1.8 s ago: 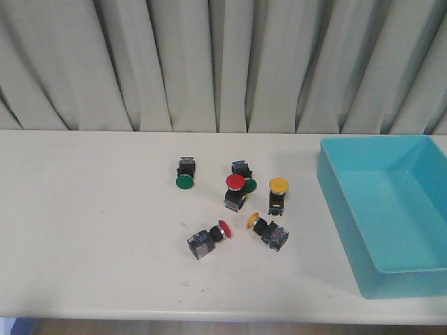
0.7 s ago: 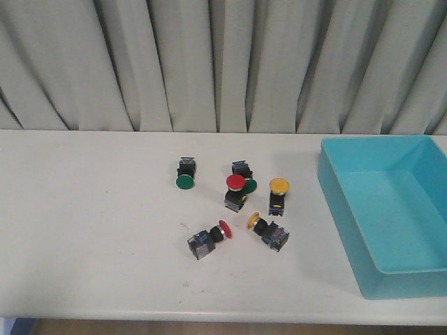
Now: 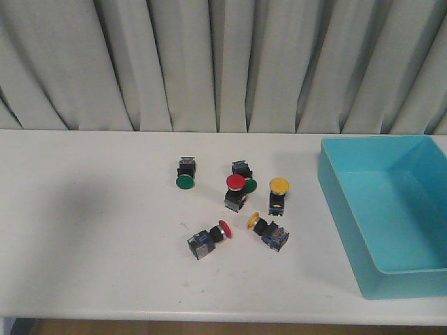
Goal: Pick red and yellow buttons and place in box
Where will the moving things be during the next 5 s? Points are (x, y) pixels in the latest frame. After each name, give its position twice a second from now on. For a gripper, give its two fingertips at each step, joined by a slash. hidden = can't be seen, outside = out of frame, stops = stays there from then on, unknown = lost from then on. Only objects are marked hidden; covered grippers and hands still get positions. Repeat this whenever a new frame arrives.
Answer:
red push button: (235, 193) (235, 193) (235, 193) (235, 193) (235, 193) (235, 193) (238, 183) (240, 129) (269, 122) (293, 133) (300, 140)
robot's left gripper: outside (22, 21)/(63, 24) (194, 90)/(226, 96) (220, 152)/(247, 161) (231, 174)/(257, 184) (233, 187)/(253, 196) (239, 177)/(253, 183) (230, 118)/(248, 124) (270, 105)/(288, 109) (295, 114)/(313, 115) (301, 128)/(318, 130)
robot's right gripper: outside outside (434, 114)/outside (414, 125)/outside (415, 126)/outside (416, 126)/outside (398, 133)/outside (325, 169)/(363, 141) (298, 169)/(334, 143) (280, 163)/(315, 133) (286, 157)/(301, 144)

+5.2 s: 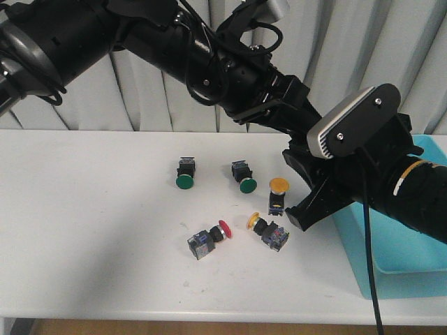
red push button: (302, 140) (318, 140) (407, 97) (396, 142) (373, 196) (365, 213) stops
robot's left gripper: (301, 128)/(318, 130) (293, 139)/(316, 156) (275, 127)/(300, 150) (251, 110)/(270, 126) (253, 115)/(265, 125) (254, 114)/(265, 123) (266, 79)/(297, 97) (276, 141)/(306, 155) (285, 159)/(313, 169) (279, 179)/(305, 189) (278, 185)/(297, 192)
robot's right gripper: (286, 157)/(301, 143) (291, 166)/(306, 152) (378, 104)/(399, 98) (386, 157)/(401, 157) (362, 210)/(375, 209) (356, 202)/(385, 200) (387, 137)/(424, 134) (425, 97)/outside (443, 79)/outside stops

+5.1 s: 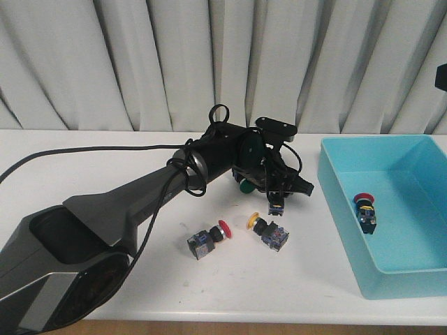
yellow push button: (277, 197) (278, 190) (278, 120) (274, 89) (276, 81) (305, 81) (309, 82) (312, 82) (315, 76) (356, 68) (390, 96)
robot's left gripper: (279, 186)/(296, 192) (280, 184)/(295, 190) (275, 103)/(294, 106) (266, 60)/(288, 58) (264, 60)/(287, 53) (291, 66)/(314, 51) (297, 66)/(320, 50) (298, 66)/(322, 55) (290, 75)/(322, 68) (290, 69)/(323, 66) (245, 56)/(245, 56)
robot's right gripper: (445, 76)/outside (429, 80)/outside (368, 117)/(406, 100) (301, 145)/(330, 122) (294, 119)/(329, 97) (295, 110)/(332, 89) (303, 100)/(324, 89) (302, 103)/(323, 92) (305, 99)/(322, 91) (316, 99)/(333, 90) (395, 112)/(413, 109)

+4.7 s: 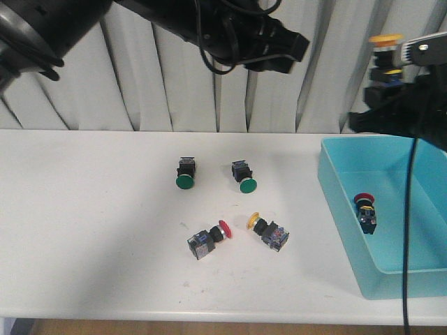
yellow push button: (386, 68) (393, 119) (400, 169) (391, 211) stops
robot's left gripper: (280, 64)/(294, 67) (204, 61)/(204, 61) (164, 67)/(164, 67) (164, 87)/(164, 87) (162, 79)/(162, 79) (163, 68)/(163, 68) (167, 64)/(167, 64) (167, 61)/(167, 61) (152, 51)/(152, 51) (15, 192)/(15, 192) outside
robot's right gripper: (361, 96)/(379, 92) (396, 147)/(413, 147) (395, 201)/(410, 202) (386, 225)/(402, 227) (378, 184)/(404, 185) (440, 34)/outside outside outside stops

